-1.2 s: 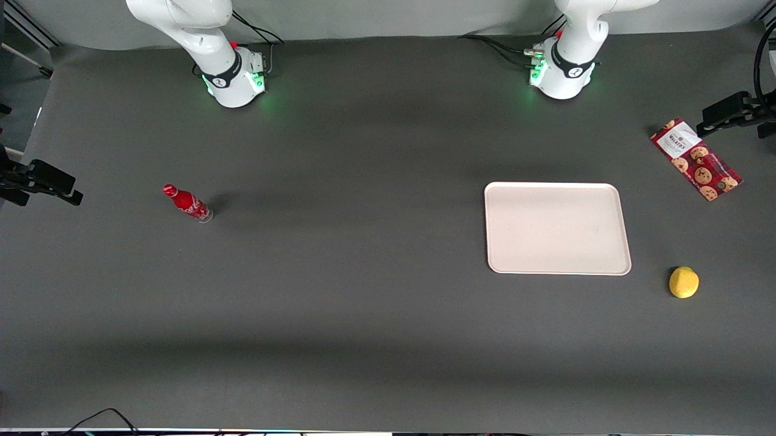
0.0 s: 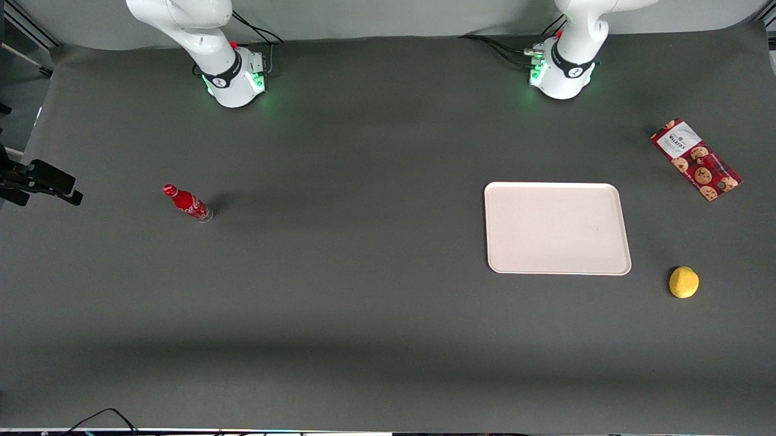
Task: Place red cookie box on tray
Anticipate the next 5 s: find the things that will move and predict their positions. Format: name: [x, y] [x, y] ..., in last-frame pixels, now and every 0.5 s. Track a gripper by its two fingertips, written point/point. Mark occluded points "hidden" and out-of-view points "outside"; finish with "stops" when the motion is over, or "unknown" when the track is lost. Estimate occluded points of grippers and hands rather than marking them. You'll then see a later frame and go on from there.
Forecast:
red cookie box: [696, 159] [696, 159] [696, 159] [699, 159] [703, 160] [688, 177] [670, 197] [652, 217] [639, 210] [622, 221] [618, 222]
right gripper: outside outside [692, 155]/[703, 149] [694, 153]/[706, 148] [696, 152]/[709, 147] [680, 168]/[695, 165] [660, 187]/[678, 186] [641, 206]/[662, 207] [627, 202]/[645, 202] [610, 212]/[628, 211] [636, 200]/[643, 207]

